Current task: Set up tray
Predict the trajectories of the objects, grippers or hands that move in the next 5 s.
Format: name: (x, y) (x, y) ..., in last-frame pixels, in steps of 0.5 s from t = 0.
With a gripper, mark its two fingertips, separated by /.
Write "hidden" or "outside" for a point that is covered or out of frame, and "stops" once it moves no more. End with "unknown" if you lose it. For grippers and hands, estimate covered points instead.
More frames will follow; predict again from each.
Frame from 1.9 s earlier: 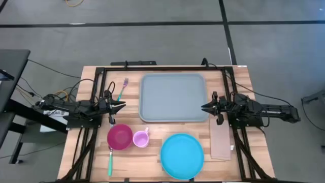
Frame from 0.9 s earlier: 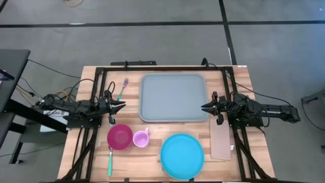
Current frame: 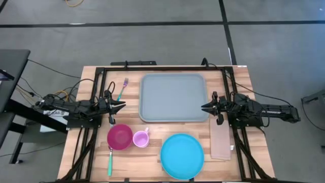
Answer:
robot's right gripper: (201, 109)/(201, 107) (201, 109)/(201, 107) (201, 109)/(201, 107) (201, 109)/(201, 107) (201, 109)/(201, 107) (201, 109)/(201, 107) (201, 109)/(201, 107) (201, 109)/(201, 107) (201, 109)/(201, 107) (201, 107)/(201, 105) (206, 103)/(206, 100)

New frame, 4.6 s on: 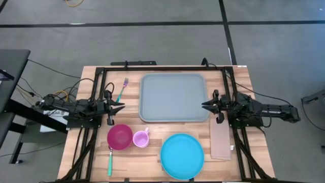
light purple cup: (141, 138) (141, 138) (141, 138) (141, 138) (141, 138) (141, 138) (141, 138) (141, 138) (142, 142) (144, 146) (144, 146)
robot's left gripper: (125, 104)/(125, 106) (123, 97)/(125, 103) (122, 95)/(123, 101) (122, 95)/(123, 101) (122, 98)/(123, 103) (127, 104)/(128, 110) (141, 122)/(141, 128) (143, 127)/(142, 133) (141, 126)/(140, 131) (143, 128)/(143, 134) (142, 135)/(142, 141)
robot's right gripper: (202, 106)/(201, 104) (206, 103)/(206, 100) (208, 102)/(208, 99) (198, 104)/(197, 102) (181, 103)/(181, 101) (175, 102)/(175, 100) stops

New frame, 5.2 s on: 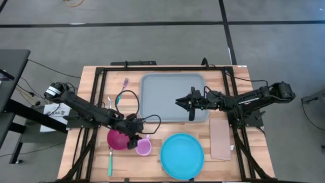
light purple cup: (144, 146) (143, 146) (151, 135) (159, 117) (171, 94) (191, 82) (192, 81) stops
robot's left gripper: (142, 133)/(143, 139) (142, 137)/(142, 143) (145, 136)/(144, 138) (159, 109)/(159, 109) (170, 88)/(170, 88) (188, 78)/(188, 78) (191, 76)/(191, 77) (191, 76)/(191, 78) (192, 71)/(193, 74) (187, 70)/(188, 73) (171, 69)/(172, 73)
robot's right gripper: (175, 103)/(175, 101) (175, 103)/(176, 101) (175, 104)/(176, 102) (175, 103)/(176, 101) (186, 106)/(186, 104) (195, 102)/(195, 99) (198, 98)/(199, 96) stops

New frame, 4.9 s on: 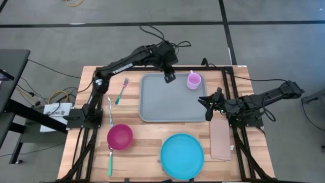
robot's left gripper: (173, 70)/(174, 73) (160, 79)/(162, 83) (157, 97)/(157, 101) (129, 97)/(130, 101) (139, 113)/(139, 117) (146, 117)/(147, 121) stops

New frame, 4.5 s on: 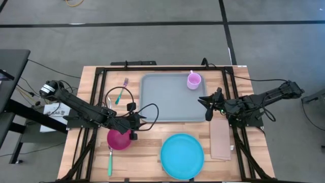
robot's left gripper: (147, 118)/(147, 122) (147, 118)/(147, 122) (147, 115)/(148, 119) (148, 108)/(149, 112) stops
robot's right gripper: (198, 100)/(199, 98) (198, 100)/(199, 98) (198, 100)/(199, 98) (198, 100)/(199, 98) (197, 99)/(198, 97) (198, 91)/(199, 89) (195, 91)/(196, 89) (199, 103)/(200, 101) (209, 113)/(210, 112) (213, 117)/(215, 116) (215, 119)/(217, 118)

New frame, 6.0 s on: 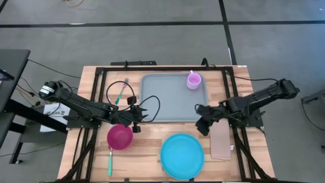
blue plate: (182, 157) (182, 157) (182, 157) (182, 155) (181, 153) (178, 147) (176, 130) (174, 113) (174, 105) (176, 102) (177, 100)
robot's right gripper: (195, 126)/(196, 124) (192, 138)/(193, 137) (189, 136)/(189, 135) (190, 135)/(190, 134) (190, 137)/(191, 135) (182, 137)/(182, 137) (180, 111)/(180, 111) (185, 95)/(185, 95) (185, 87)/(185, 87) (191, 93)/(192, 92) (198, 98)/(201, 95)

